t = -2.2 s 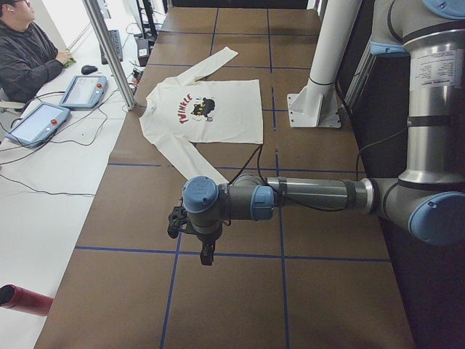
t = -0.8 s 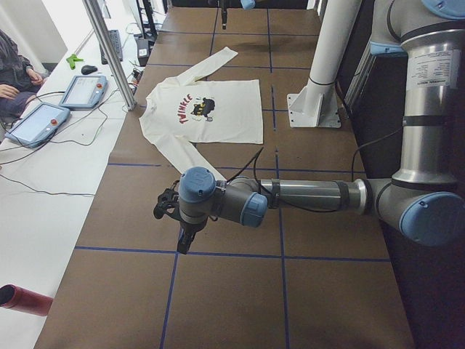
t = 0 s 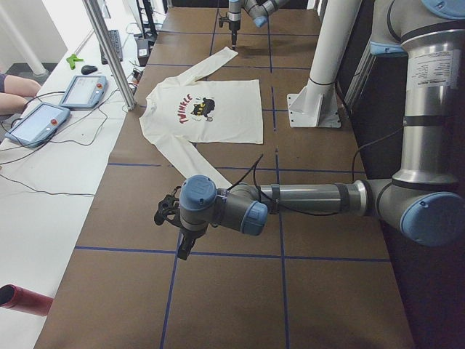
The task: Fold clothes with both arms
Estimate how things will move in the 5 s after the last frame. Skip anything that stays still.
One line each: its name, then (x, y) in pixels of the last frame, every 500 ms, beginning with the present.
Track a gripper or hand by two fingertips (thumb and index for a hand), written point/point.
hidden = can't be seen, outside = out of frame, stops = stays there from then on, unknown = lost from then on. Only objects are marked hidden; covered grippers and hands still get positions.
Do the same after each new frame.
hand on the right: outside outside outside outside outside outside (36, 48)/(39, 52) outside (42, 70)/(46, 73) (36, 65)/(40, 68) (42, 60)/(47, 63)
robot's left gripper: (186, 254)/(198, 229) (186, 255)/(198, 230) (187, 255)/(198, 231) (186, 255)/(198, 230) (186, 255)/(198, 231) (187, 256)/(198, 231) (188, 258)/(199, 233) (188, 266)/(199, 241) (187, 268)/(199, 242) (185, 266)/(196, 241) (186, 242)/(190, 218)
robot's right gripper: (235, 50)/(235, 45) (233, 53)/(233, 47) (232, 54)/(233, 49) (231, 54)/(232, 51) (226, 54)/(226, 54) (208, 55)/(208, 55) (180, 61)/(180, 61) (174, 88)/(174, 87) (182, 107)/(182, 107) (190, 114)/(187, 109) (189, 95)/(189, 86)

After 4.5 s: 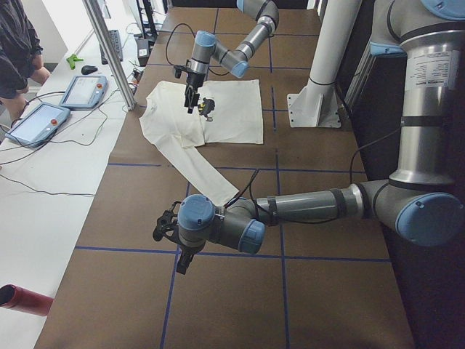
cream long-sleeve shirt: (198, 124) (198, 124) (198, 124) (198, 124) (198, 124) (198, 124) (198, 123) (197, 123) (197, 122) (198, 118) (199, 113)
hand on the left: outside outside (31, 89)/(28, 94) outside outside outside outside outside outside outside (4, 82)/(4, 87)
hand on the right: (36, 65)/(40, 68) (42, 60)/(47, 63) (46, 57)/(51, 60) outside outside outside outside outside outside outside outside
robot's left gripper: (185, 266)/(196, 241) (185, 243)/(190, 219) (216, 207)/(212, 187) (234, 195)/(228, 178) (231, 203)/(225, 186) (231, 207)/(224, 191) (229, 204)/(225, 192) (226, 196)/(226, 195) (221, 182)/(221, 182) (195, 132)/(195, 132) (185, 72)/(185, 72)
robot's right gripper: (190, 114)/(187, 109) (189, 95)/(189, 86) (192, 69)/(192, 61) (194, 55)/(194, 47) (195, 53)/(195, 46) (195, 54)/(195, 46) (195, 53)/(195, 46) (195, 53)/(195, 45) (198, 51)/(198, 43) (210, 45)/(210, 38) (214, 44)/(214, 36)

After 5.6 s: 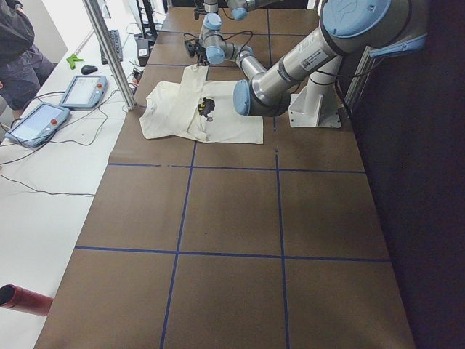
hand on the right: outside outside outside outside outside outside outside outside outside (42, 30)/(48, 28) (57, 32)/(63, 28)
robot's left gripper: (200, 66)/(199, 65) (208, 77)/(205, 66) (210, 94)/(207, 79) (220, 104)/(221, 89) (222, 103)/(223, 88) (222, 103)/(223, 88) (222, 105)/(223, 89) (222, 107)/(223, 92) (225, 116)/(226, 100) (251, 131)/(247, 117) (258, 142)/(253, 130)
robot's right gripper: (213, 44)/(214, 36) (212, 44)/(213, 37) (217, 51)/(218, 44) (240, 68)/(241, 62) (255, 80)/(256, 73) (257, 84)/(258, 77) (258, 84)/(258, 81) (257, 84)/(257, 83) (256, 81)/(256, 81) (253, 77)/(253, 77) (252, 77)/(252, 77)

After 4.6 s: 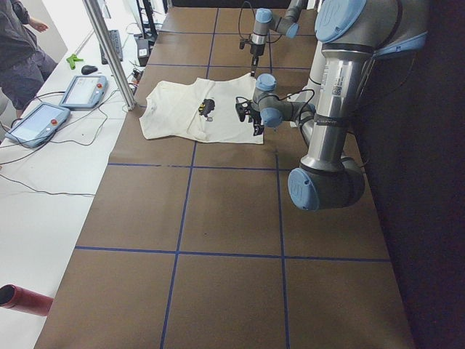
cream long-sleeve shirt: (203, 110) (203, 110) (203, 110) (203, 110) (203, 110) (204, 108) (206, 107) (219, 104) (223, 104) (219, 106) (213, 106)
hand on the right: (42, 30)/(48, 28) (62, 32)/(68, 29) (82, 35)/(89, 30) (86, 36)/(93, 30) stops
robot's left gripper: (255, 135)/(250, 122) (260, 143)/(255, 131) (261, 145)/(257, 134) (261, 147)/(257, 136) (259, 145)/(257, 139) (259, 139)/(258, 139) (261, 130)/(261, 129) (272, 120)/(271, 120) (282, 113)/(282, 113) (257, 112)/(257, 112) (213, 117)/(213, 117)
robot's right gripper: (253, 77)/(253, 77) (252, 77)/(252, 77) (251, 76)/(251, 76) (251, 76)/(251, 76) (251, 76)/(251, 76) (251, 76)/(251, 76) (257, 70)/(257, 70) (271, 58)/(271, 58) (273, 59)/(273, 59) (244, 59)/(244, 59) (216, 60)/(216, 60)

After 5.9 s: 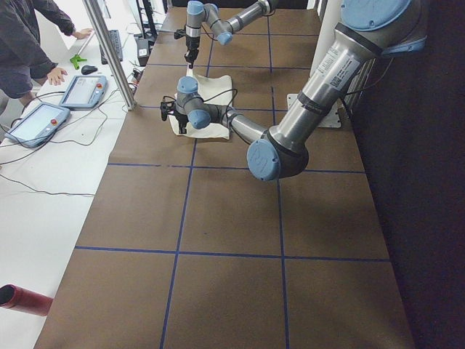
cream long-sleeve shirt: (202, 107) (202, 107) (202, 107) (202, 107) (201, 108) (201, 108) (203, 107) (205, 105) (210, 103) (236, 93) (242, 92)
robot's left gripper: (182, 133)/(182, 133) (179, 132)/(179, 132) (176, 132)/(176, 131) (176, 132)/(175, 125) (178, 127)/(176, 112) (180, 123)/(177, 108) (180, 124)/(177, 109) (181, 124)/(178, 109) (181, 124)/(178, 109) (185, 123)/(182, 108) (204, 120)/(200, 105)
robot's right gripper: (192, 69)/(192, 69) (189, 70)/(189, 70) (189, 70)/(189, 70) (190, 72)/(192, 71) (212, 78)/(216, 73) (230, 81)/(233, 75) (227, 83)/(231, 78) (226, 83)/(228, 80) (239, 79)/(240, 78) (273, 73)/(273, 73) (276, 73)/(276, 70)

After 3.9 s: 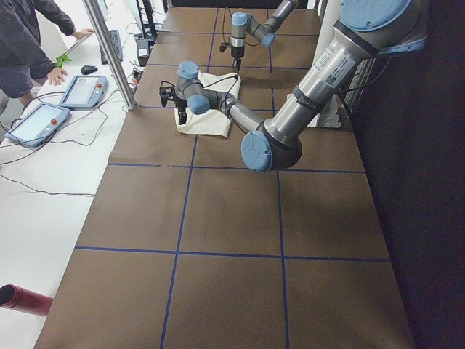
cream long-sleeve shirt: (207, 104) (233, 94) (242, 92) (242, 92) (242, 92) (242, 94) (233, 98) (224, 103) (217, 106) (213, 106) (211, 107)
hand on the left: (67, 73)/(63, 81) (67, 73)/(63, 81) (67, 73)/(63, 81) (67, 73)/(63, 81) (67, 73)/(63, 81) (67, 73)/(63, 81) (67, 73)/(64, 81) (67, 72)/(65, 80) (68, 71)/(67, 79) (69, 68)/(70, 76) (69, 67)/(72, 74)
robot's left gripper: (181, 124)/(178, 109) (184, 123)/(181, 108) (201, 120)/(197, 105) (238, 121)/(231, 109) (247, 126)/(240, 116) (244, 124)/(241, 121) (233, 120)/(233, 119) (200, 122)/(200, 121) (178, 118)/(178, 117) (169, 121)/(168, 114) (174, 118)/(173, 104)
robot's right gripper: (236, 79)/(236, 79) (270, 74)/(270, 73) (278, 73)/(278, 71) (252, 63)/(254, 61) (245, 64)/(247, 61) (244, 65)/(247, 62) (244, 65)/(246, 62) (243, 65)/(246, 62) (242, 66)/(244, 63) (238, 70)/(241, 67) (235, 80)/(237, 73)

